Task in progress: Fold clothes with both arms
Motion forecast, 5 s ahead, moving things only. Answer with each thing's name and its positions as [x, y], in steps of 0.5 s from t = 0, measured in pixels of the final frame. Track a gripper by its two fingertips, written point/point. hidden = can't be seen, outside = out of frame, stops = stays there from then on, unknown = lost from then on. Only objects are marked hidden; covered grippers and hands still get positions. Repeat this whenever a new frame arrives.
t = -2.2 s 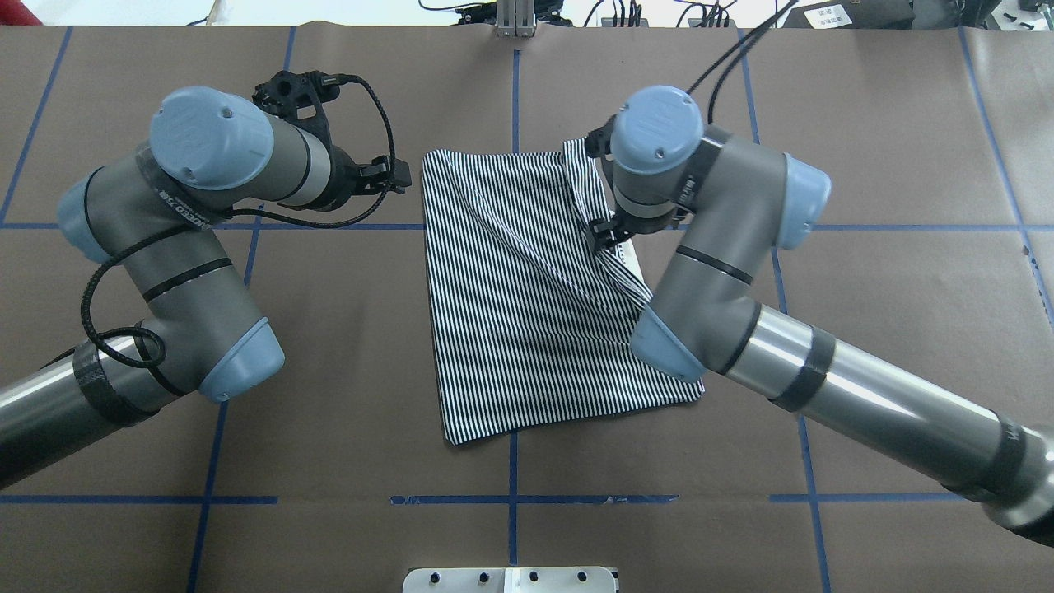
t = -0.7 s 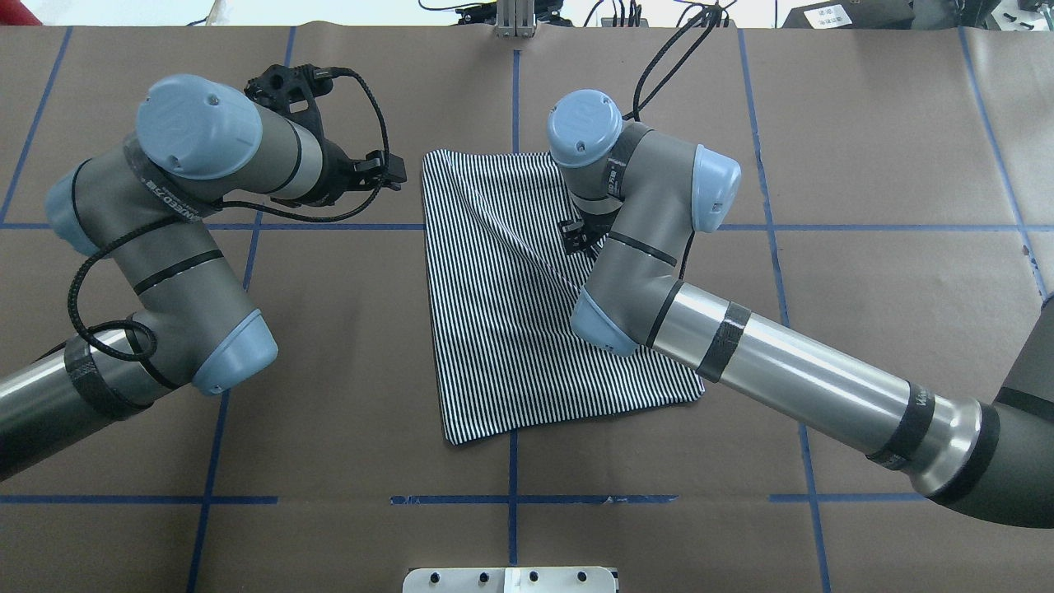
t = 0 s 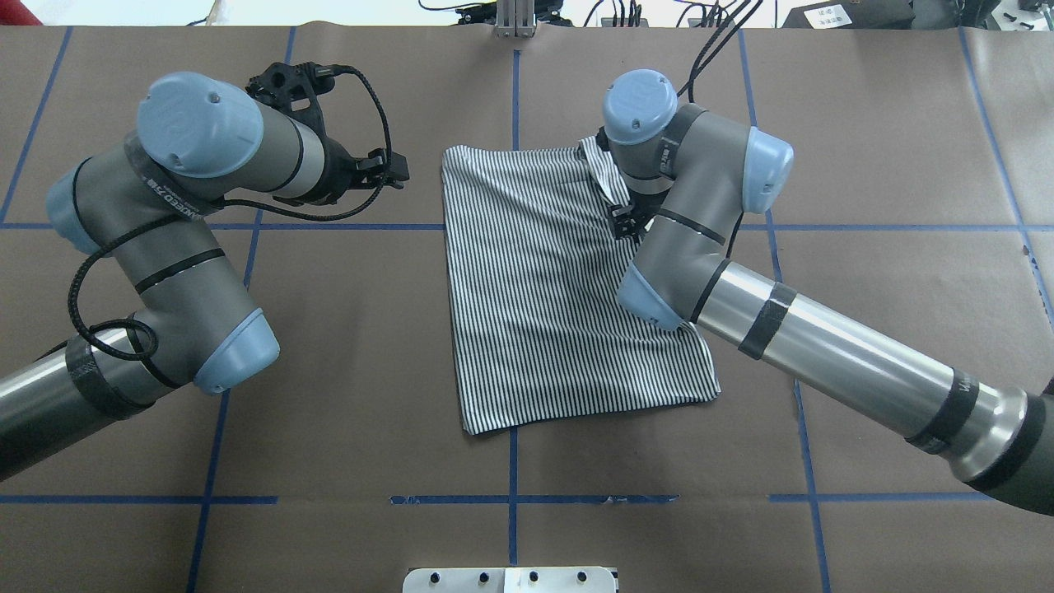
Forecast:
black-and-white striped garment: [567, 287] [616, 273] [624, 270] stops
robot's left gripper: [337, 195]/[398, 181] [343, 192]/[404, 177] [346, 189]/[409, 174] [346, 189]/[408, 175] [347, 188]/[410, 174] [349, 189]/[411, 175] [349, 191]/[411, 176] [396, 286]/[454, 259] [472, 359]/[526, 324] [498, 383]/[549, 347] [513, 406]/[560, 372]
robot's right gripper: [644, 235]/[695, 210] [725, 204]/[776, 176] [713, 175]/[765, 148] [641, 151]/[694, 128] [653, 164]/[704, 141] [683, 160]/[734, 137] [748, 112]/[802, 87] [758, 114]/[814, 97] [771, 139]/[832, 134] [773, 144]/[835, 141] [775, 145]/[836, 142]

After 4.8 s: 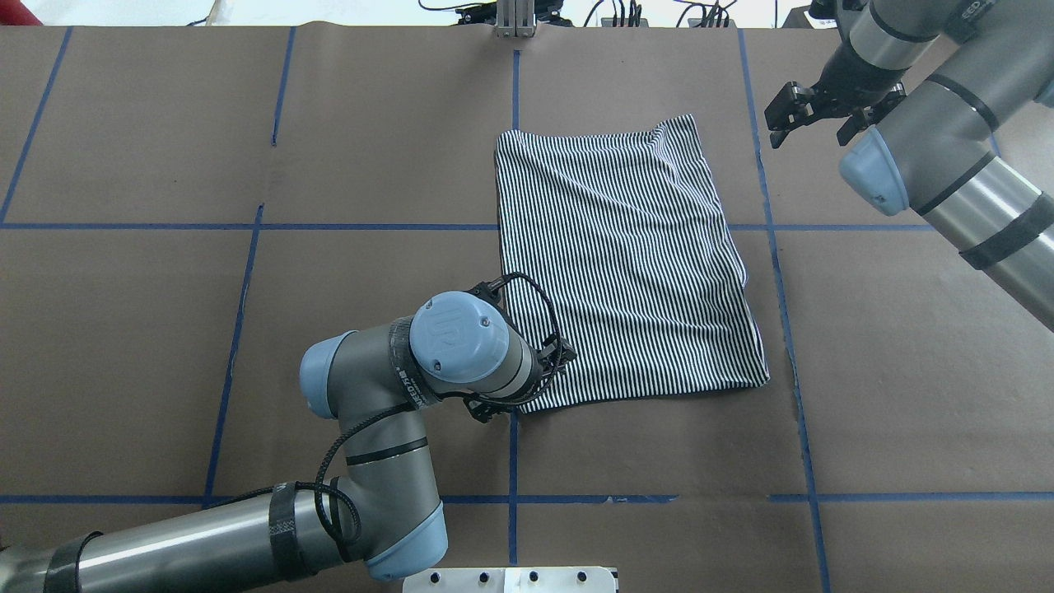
black-and-white striped garment: [624, 270] [624, 270] [624, 270] [617, 275] [608, 283] [595, 295] [587, 299] stops
robot's left gripper: [510, 402]/[558, 368] [515, 406]/[559, 375] [527, 397]/[546, 381] [532, 386]/[534, 384] [500, 393]/[503, 391] [476, 397]/[478, 395] stops
robot's right gripper: [774, 144]/[836, 142] [779, 148]/[840, 145] [786, 154]/[847, 151] [789, 157]/[849, 153] [773, 174]/[835, 181] [694, 253]/[757, 279] [623, 345]/[679, 384] [608, 384]/[656, 430] [593, 379]/[635, 428] [599, 380]/[640, 429] [606, 384]/[646, 432]

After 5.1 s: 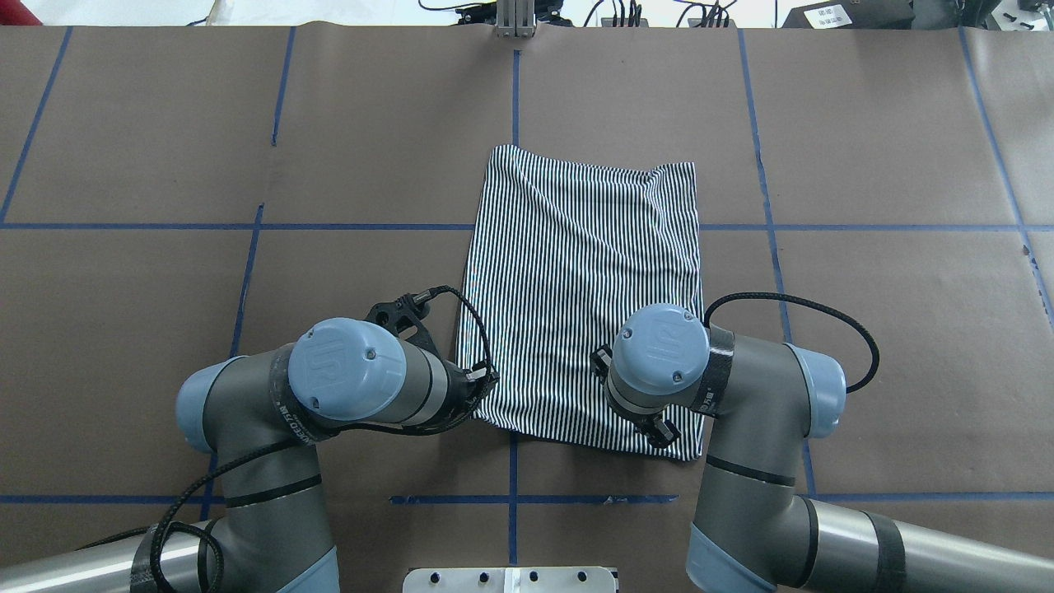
robot's right gripper: [608, 387]/[643, 430] [623, 408]/[627, 412] [614, 396]/[639, 426] [605, 396]/[646, 445] [604, 407]/[646, 455] [605, 406]/[646, 454] [608, 405]/[642, 445] [616, 412]/[635, 435] [624, 422]/[626, 424] [623, 417]/[625, 419] [615, 426]/[616, 427]

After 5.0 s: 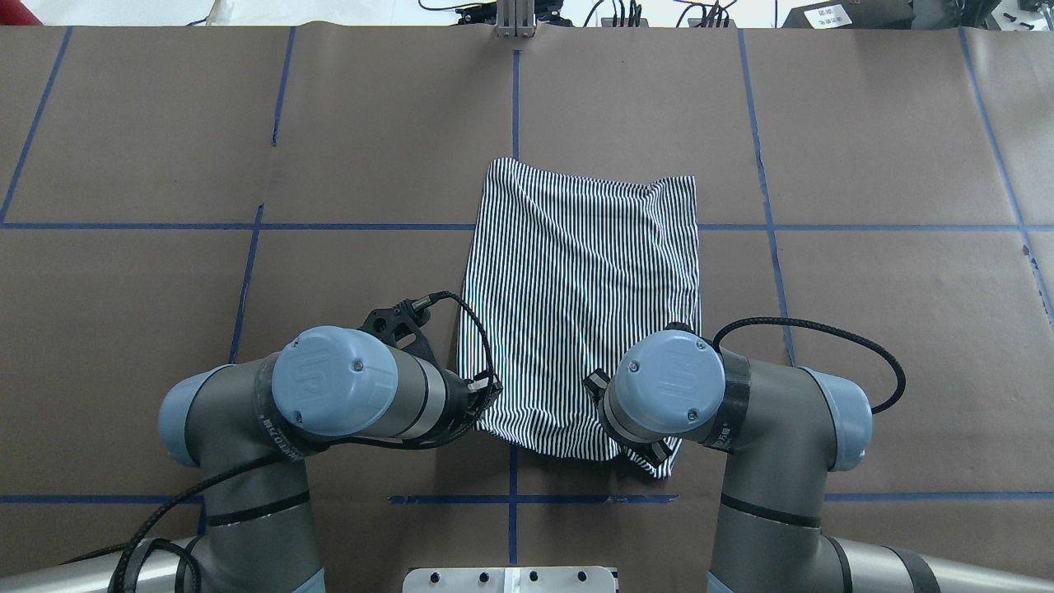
black-and-white striped garment: [581, 316] [553, 360] [547, 365] [545, 331] [541, 279] [545, 264] stops
robot's left gripper: [475, 415]/[478, 413] [456, 483]/[459, 482] [457, 483]/[460, 481] [462, 377]/[465, 376] [437, 228]/[442, 224] [392, 190]/[430, 159] [376, 195]/[424, 159] [320, 190]/[374, 157] [305, 185]/[360, 154] stops
robot's right gripper: [615, 424]/[617, 426] [612, 458]/[614, 460] [611, 454]/[612, 456] [600, 382]/[602, 383] [581, 220]/[584, 222] [593, 148]/[625, 169] [587, 137]/[639, 161] [556, 173]/[612, 179] [566, 211]/[620, 197] [595, 214]/[647, 192] [672, 157]/[722, 125]

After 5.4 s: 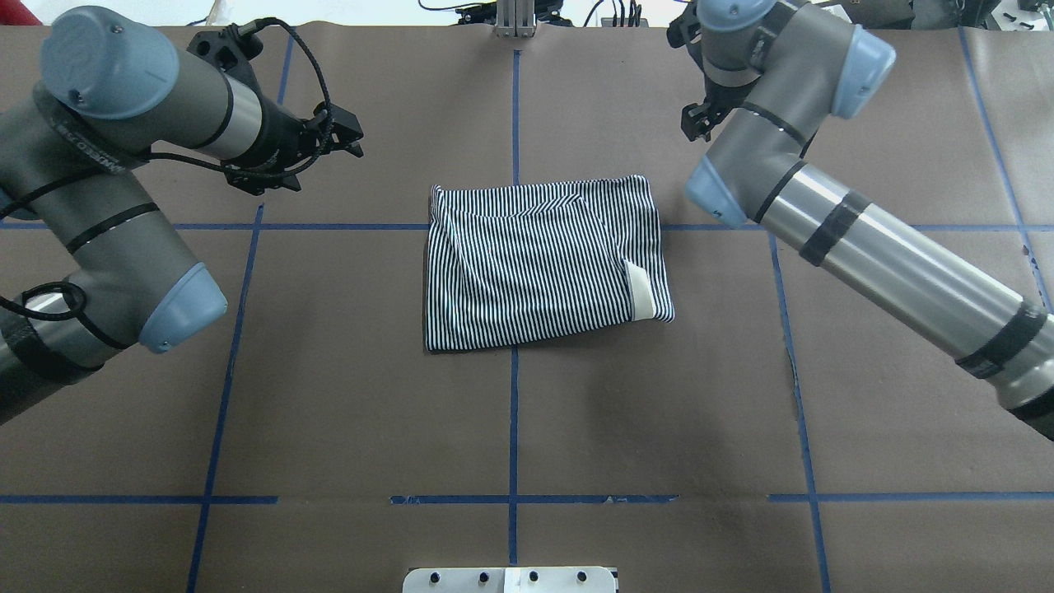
robot's left gripper: [297, 182]/[354, 152] [163, 162]/[227, 147] outside/[18, 161] outside outside outside outside outside outside outside outside
robot's right gripper: [709, 136]/[760, 104] [821, 119]/[879, 99] [1020, 146]/outside outside outside outside outside outside outside outside outside

